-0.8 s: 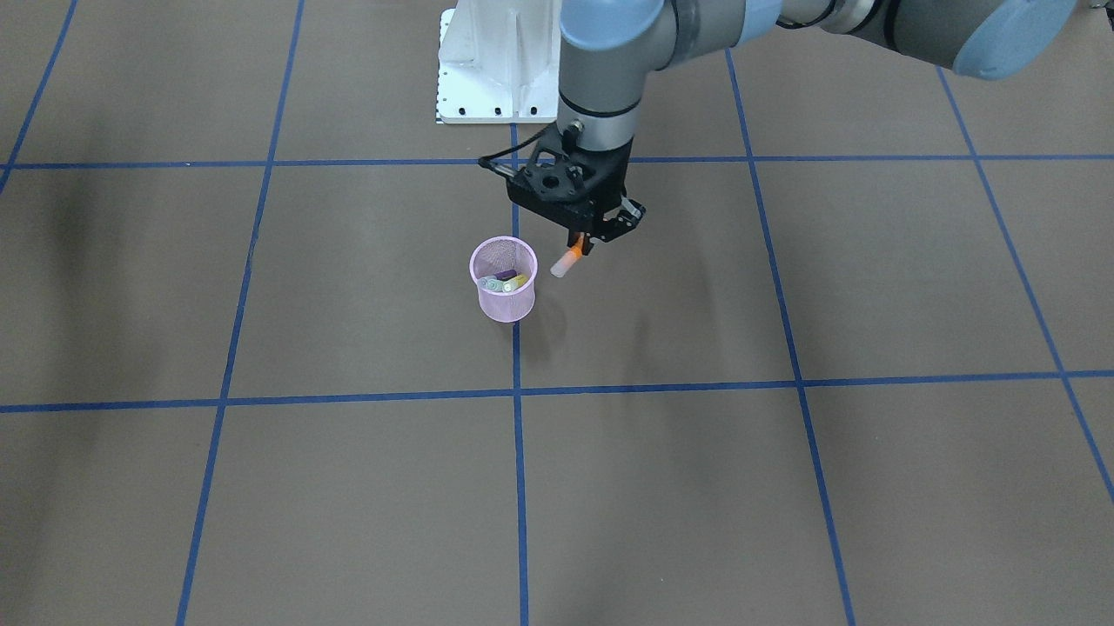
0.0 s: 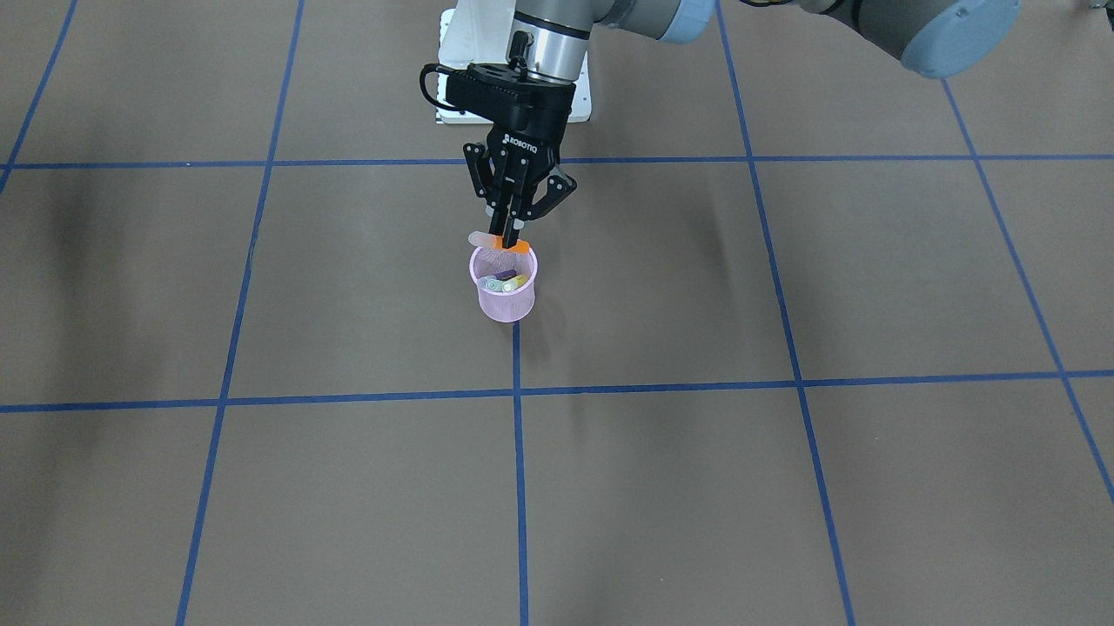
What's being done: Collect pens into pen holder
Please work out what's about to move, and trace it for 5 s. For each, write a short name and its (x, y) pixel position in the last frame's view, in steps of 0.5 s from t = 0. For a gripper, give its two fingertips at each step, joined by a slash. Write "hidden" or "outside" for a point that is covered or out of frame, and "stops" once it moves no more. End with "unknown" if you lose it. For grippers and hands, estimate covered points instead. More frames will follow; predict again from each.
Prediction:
orange highlighter pen: (500, 242) (497, 239) (494, 236) (497, 251) (503, 275) stops
robot's left gripper: (507, 246)/(496, 242) (503, 241)/(494, 236) (500, 238)/(490, 233) (499, 240)/(488, 235) (514, 244)/(475, 225) (590, 219)/(546, 198) (803, 242)/(749, 222) (1037, 280)/(982, 269) outside/(1062, 280) outside/(1088, 276) outside

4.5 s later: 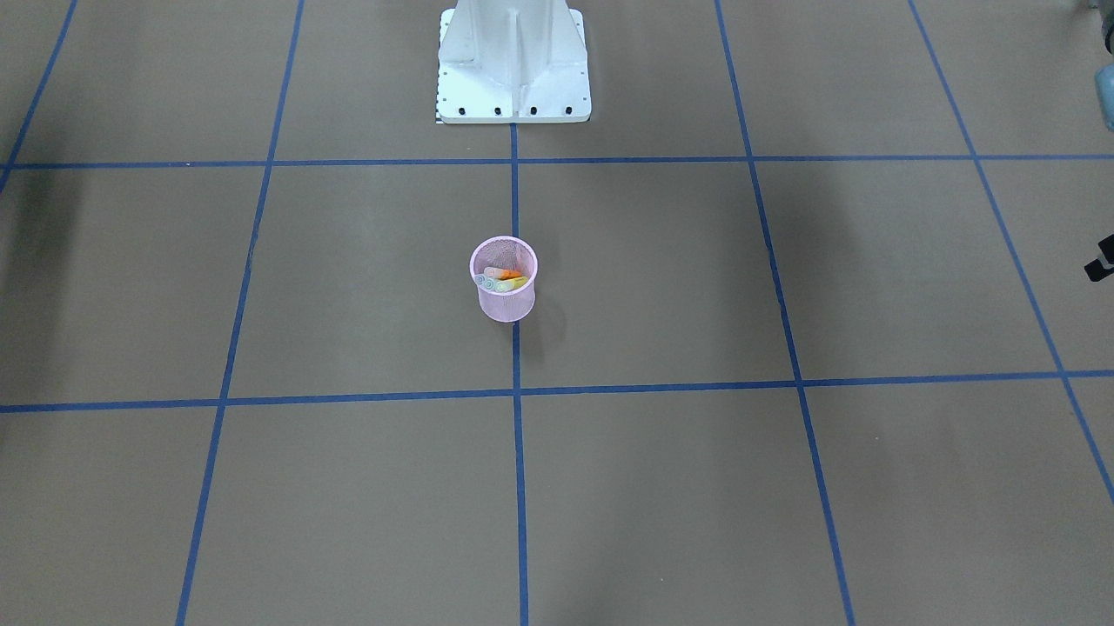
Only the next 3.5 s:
robot's left gripper: outside/(1090, 276) outside outside/(1105, 273) outside/(1091, 261) outside/(1102, 262) outside/(1106, 276) outside/(1102, 242) outside/(1097, 238)

